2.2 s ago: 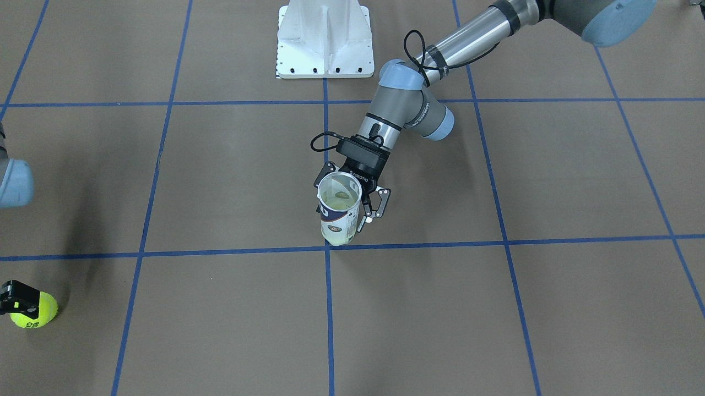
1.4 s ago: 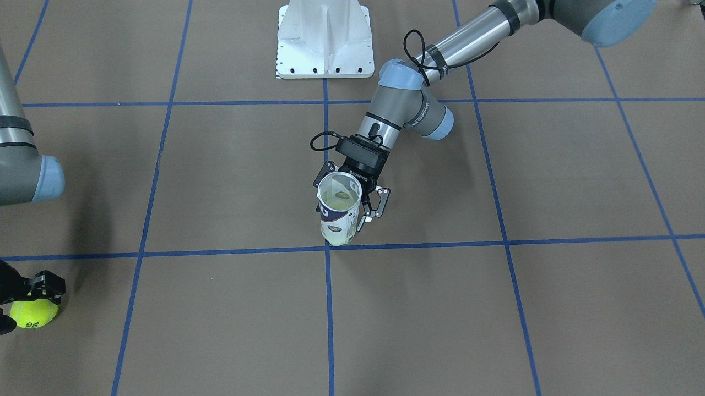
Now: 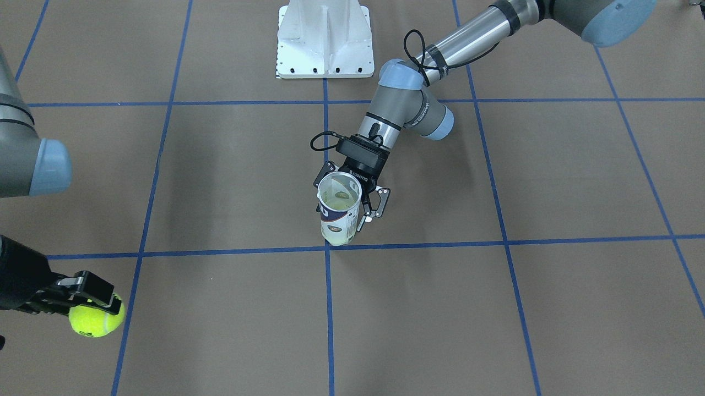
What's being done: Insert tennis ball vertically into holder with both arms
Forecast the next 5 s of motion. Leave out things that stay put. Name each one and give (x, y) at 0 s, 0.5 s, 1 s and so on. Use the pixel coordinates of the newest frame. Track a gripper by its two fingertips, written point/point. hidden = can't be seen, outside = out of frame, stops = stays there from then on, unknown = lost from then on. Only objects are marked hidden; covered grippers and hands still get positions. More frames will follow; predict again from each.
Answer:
yellow tennis ball: (97, 315) (195, 264) (293, 213) (342, 187) (341, 191) (338, 208) stops
robot's left gripper: (355, 231)/(318, 213) (355, 231)/(318, 212) (354, 230)/(317, 211) (354, 230)/(317, 211) (354, 230)/(317, 211) (354, 230)/(318, 212) (354, 229)/(317, 210) (355, 223)/(320, 202) (372, 215)/(337, 195) (398, 195)/(364, 174) (448, 182)/(415, 159)
robot's right gripper: (117, 308)/(82, 313) (237, 257)/(204, 259) (341, 194)/(308, 197) (362, 183)/(330, 186) (364, 177)/(322, 181) (364, 172)/(317, 176) (356, 170)/(309, 174) (342, 172)/(293, 176) (322, 174)/(272, 177) (274, 188)/(226, 188) (143, 212)/(102, 213)

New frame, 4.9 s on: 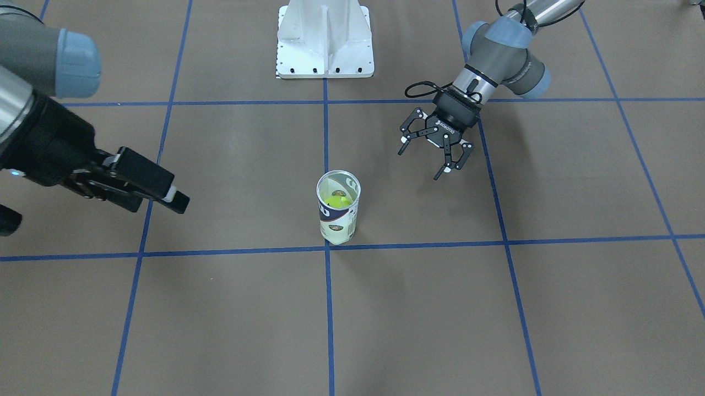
robot's left gripper: (432, 179)/(399, 156) (498, 201)/(462, 178) (584, 227)/(539, 209) (677, 227)/(628, 213) outside/(704, 185) outside outside stops
robot's right gripper: (185, 207)/(142, 206) (62, 217)/(22, 222) outside outside outside outside outside outside stops

